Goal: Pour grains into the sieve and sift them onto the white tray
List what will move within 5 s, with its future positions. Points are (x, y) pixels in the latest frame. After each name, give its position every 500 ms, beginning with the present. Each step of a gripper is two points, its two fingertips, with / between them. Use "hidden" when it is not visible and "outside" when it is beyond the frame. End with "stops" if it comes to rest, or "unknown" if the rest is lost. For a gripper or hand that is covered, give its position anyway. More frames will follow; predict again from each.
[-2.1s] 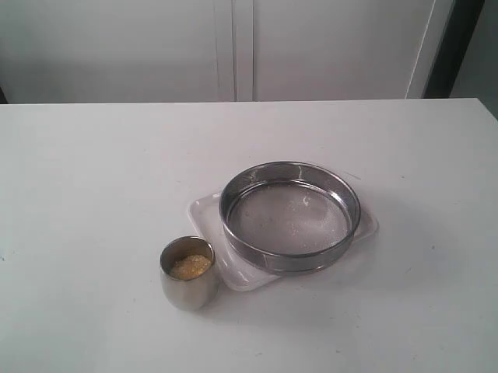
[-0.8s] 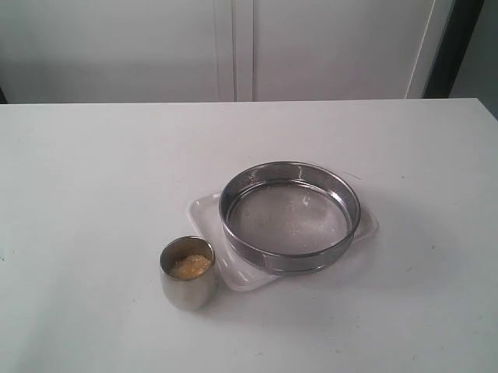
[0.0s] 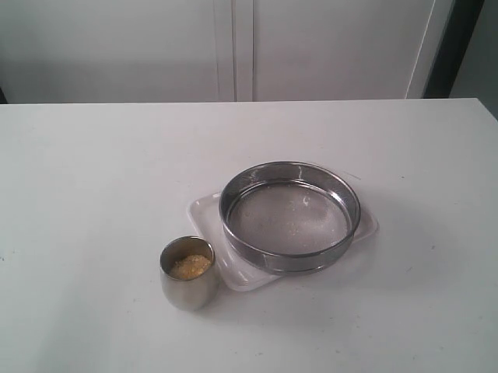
robot's left gripper: outside outside outside outside outside outside outside/(2, 180) (56, 199)/(59, 200) (74, 207)/(77, 209) (58, 199)/(61, 201) (58, 210)/(61, 212)

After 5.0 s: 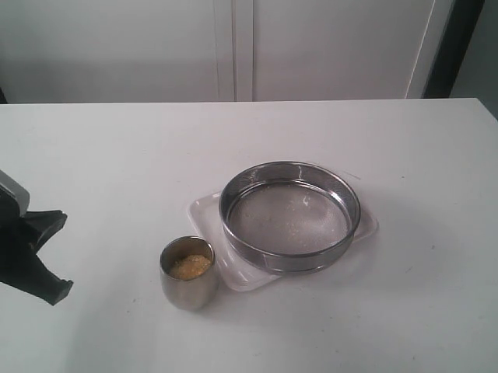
small steel cup: (189, 274) (189, 274) (189, 274) (189, 274) (189, 274) (189, 274) (190, 272) (190, 269) (190, 265) (190, 260) (188, 257)
yellow grains: (191, 270) (191, 270) (191, 270) (191, 270) (191, 270) (191, 270) (191, 269) (191, 266) (191, 263) (190, 259) (189, 255)
robot's left gripper: (58, 210)/(61, 212) (89, 231)/(92, 232) (128, 257)/(130, 259) (115, 246)/(151, 282) (121, 248)/(163, 301) (143, 242)/(181, 293) (161, 250)/(193, 303) (177, 251)/(206, 307) (186, 236)/(215, 289) (194, 229)/(221, 281) (198, 227)/(225, 277)

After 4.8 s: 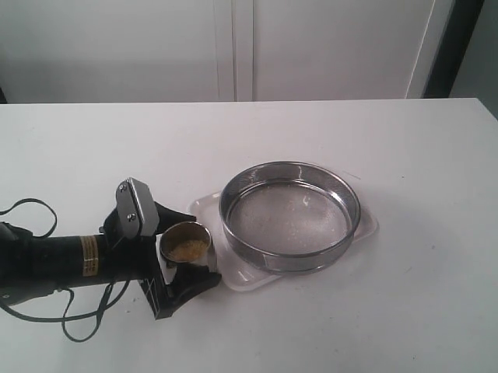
small steel cup: (188, 257) (188, 256) (188, 252) (188, 240) (180, 213) (167, 164) (199, 128) (235, 125) (236, 126) (227, 140) (226, 146)
yellow grains: (189, 256) (189, 254) (188, 252) (188, 240) (181, 214) (168, 167) (199, 132) (235, 129) (236, 130) (228, 144) (228, 151)
robot's left gripper: (197, 224)/(224, 275) (201, 223)/(227, 274) (204, 229)/(224, 272) (206, 233)/(226, 274) (202, 192)/(226, 230) (175, 156)/(208, 187) (206, 118)/(242, 154) (236, 112)/(273, 145) (236, 115)/(275, 144) (218, 110)/(251, 151) (224, 121)/(247, 170)

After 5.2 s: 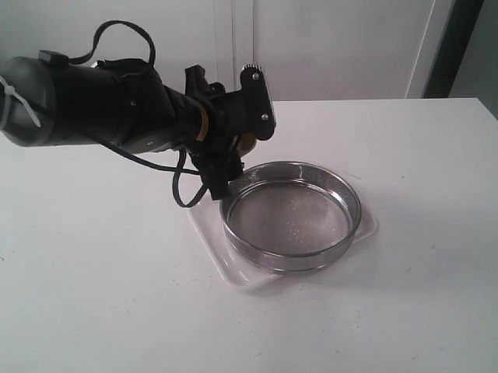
small steel cup: (230, 145) (242, 159) (249, 160) (256, 156) (257, 153) (261, 149) (265, 145) (269, 144) (273, 146) (274, 147) (277, 149)
yellow grains: (232, 151) (244, 166) hidden hidden (272, 220) (276, 223) (279, 225) stops
robot's left gripper: (230, 111)/(250, 164) (254, 130)/(259, 184) (268, 135)/(260, 188) (274, 139)/(251, 186) (284, 140)/(251, 180) (314, 137)/(268, 163) (305, 133)/(256, 151) (307, 135)/(256, 151) (313, 138)/(262, 154) (313, 138)/(263, 154) (319, 143)/(270, 163)

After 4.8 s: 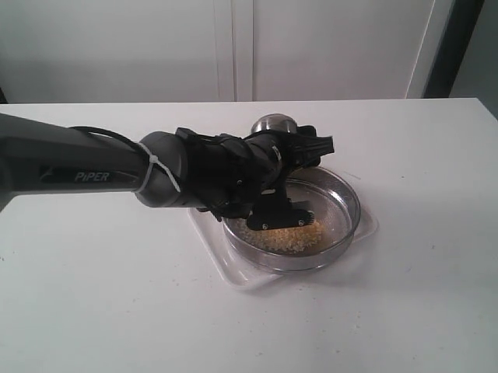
small steel cup: (275, 148) (278, 151) (281, 153) (281, 164) (281, 167) (278, 151) (272, 139) (250, 131) (204, 130) (163, 127) (136, 124)
robot's left gripper: (316, 140)/(265, 157) (322, 144)/(272, 161) (324, 145)/(273, 161) (317, 153)/(273, 183) (316, 157)/(275, 191) (315, 130)/(282, 176) (299, 99)/(297, 159) (258, 87)/(300, 131) (193, 112)/(243, 136) (164, 117)/(216, 134) (129, 111)/(181, 122)

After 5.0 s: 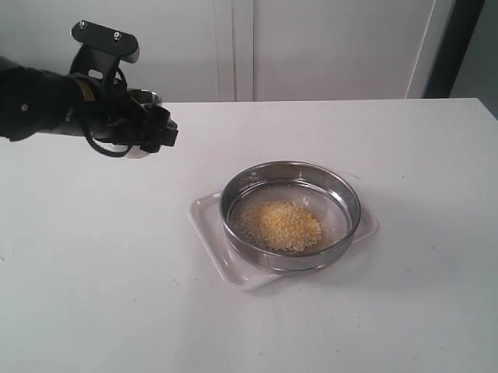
small steel cup: (136, 124) (120, 128) (133, 141) (151, 167) (161, 167) (171, 167) stops
robot's left gripper: (129, 111)/(181, 122) (104, 107)/(155, 111) (128, 130)/(173, 135) (148, 153)/(188, 162) (165, 148)/(202, 158) (173, 153)/(209, 166) (170, 152)/(214, 169) (169, 146)/(214, 163) (165, 116)/(212, 132) (124, 100)/(180, 105) (75, 112)/(78, 112)

